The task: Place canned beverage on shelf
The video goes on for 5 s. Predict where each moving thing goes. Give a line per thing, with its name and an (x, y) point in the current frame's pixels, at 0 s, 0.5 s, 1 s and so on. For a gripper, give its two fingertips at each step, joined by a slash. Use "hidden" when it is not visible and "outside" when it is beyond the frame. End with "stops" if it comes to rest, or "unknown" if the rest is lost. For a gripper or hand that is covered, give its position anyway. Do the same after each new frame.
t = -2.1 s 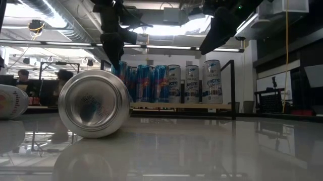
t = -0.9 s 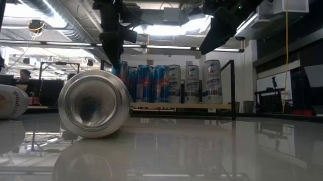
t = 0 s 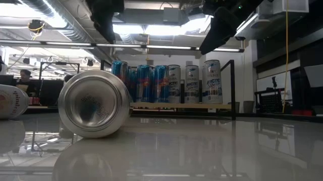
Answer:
robot's left gripper: (113, 44)/(114, 40) (105, 35)/(109, 27) (120, 25)/(122, 14) (121, 23)/(122, 11) (120, 19)/(120, 6) (120, 16)/(118, 2) (124, 24)/(124, 12) (128, 32)/(127, 21) stops
robot's right gripper: (199, 51)/(202, 54) (200, 46)/(201, 55) (216, 31)/(221, 48) (236, 4)/(259, 32) (310, 4)/outside outside outside outside outside outside outside

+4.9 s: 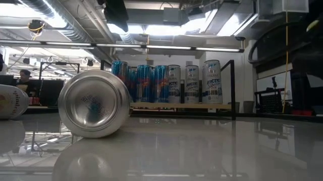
blue Red Bull can: hidden hidden hidden hidden hidden (308, 113) (268, 111) (229, 110) (198, 109) (202, 112) (203, 112)
robot's left gripper: (128, 31)/(127, 21) (128, 31)/(127, 21) (128, 31)/(127, 21) (128, 31)/(127, 21) (128, 31)/(127, 21) (128, 31)/(127, 21) (132, 28)/(131, 15) (132, 27)/(131, 9) (131, 36)/(130, 19) (132, 38)/(131, 21) (131, 33)/(128, 17)
robot's right gripper: outside outside outside outside outside outside (255, 126)/(280, 128) (208, 120)/(227, 121) (195, 117)/(213, 117) (201, 123)/(218, 123) (202, 126)/(224, 126)

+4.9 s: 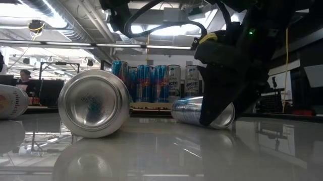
blue Red Bull can: (203, 112) (204, 112) (202, 112) (194, 111) (186, 111) (180, 106) (154, 72) (128, 19) (125, 9) stops
robot's left gripper: (132, 37)/(129, 21) (122, 32)/(118, 15) (122, 32)/(117, 15) (123, 32)/(117, 15) (123, 31)/(118, 15) (118, 31)/(112, 15) (108, 13)/outside (104, 7)/outside (107, 1)/outside outside outside
robot's right gripper: (201, 125)/(222, 125) (206, 111)/(229, 117) (184, 90)/(213, 103) (182, 99)/(211, 108) (166, 116)/(198, 127) (168, 116)/(189, 123) (139, 78)/(157, 89) (118, 18)/(134, 26) (114, 7)/(129, 13) (116, 10)/(130, 11) (115, 5)/(129, 6)

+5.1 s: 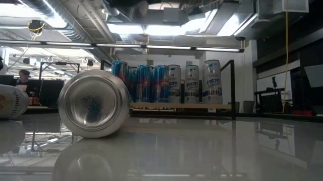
blue Red Bull can: (126, 7) (126, 7) (125, 2) (125, 1) (125, 1) (125, 1) (128, 10) (131, 19) (137, 39) (147, 74) (139, 78)
robot's left gripper: outside outside outside outside outside outside outside outside (135, 41)/(134, 34) (144, 61)/(143, 59) (138, 63)/(136, 62)
robot's right gripper: (115, 5)/(128, 6) (114, 2)/(128, 4) outside outside outside outside outside outside (179, 30)/(188, 29) (199, 43)/(202, 40) (208, 41)/(209, 38)

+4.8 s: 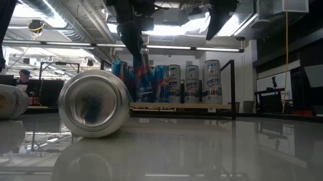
blue Red Bull can: (142, 77) (133, 80) (137, 80) (136, 80) (137, 80) stops
robot's left gripper: (141, 62)/(139, 60) (135, 68)/(132, 67) (138, 69)/(136, 67) stops

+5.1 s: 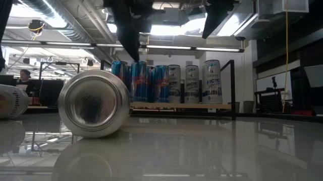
white and pink Spindrift can: (6, 102) (6, 102) (6, 102) (6, 102) (6, 102) (6, 102) (13, 103) (10, 102) (13, 101) (28, 90) (74, 58)
robot's left gripper: (139, 64)/(137, 62) (114, 50)/(113, 43) (78, 40)/(72, 29) (14, 52)/(21, 45) outside/(11, 65) outside/(4, 78) outside/(6, 91) outside/(9, 106) outside/(22, 102) (22, 106)/(42, 91) (84, 72)/(91, 48)
robot's right gripper: (203, 39)/(205, 37) (203, 38)/(205, 37) (203, 38)/(205, 38) (184, 27)/(191, 31) (176, 20)/(185, 26) (177, 21)/(184, 26) (177, 21)/(184, 26) (177, 20)/(184, 26) (177, 20)/(184, 26) (177, 21)/(184, 26) (175, 18)/(182, 25)

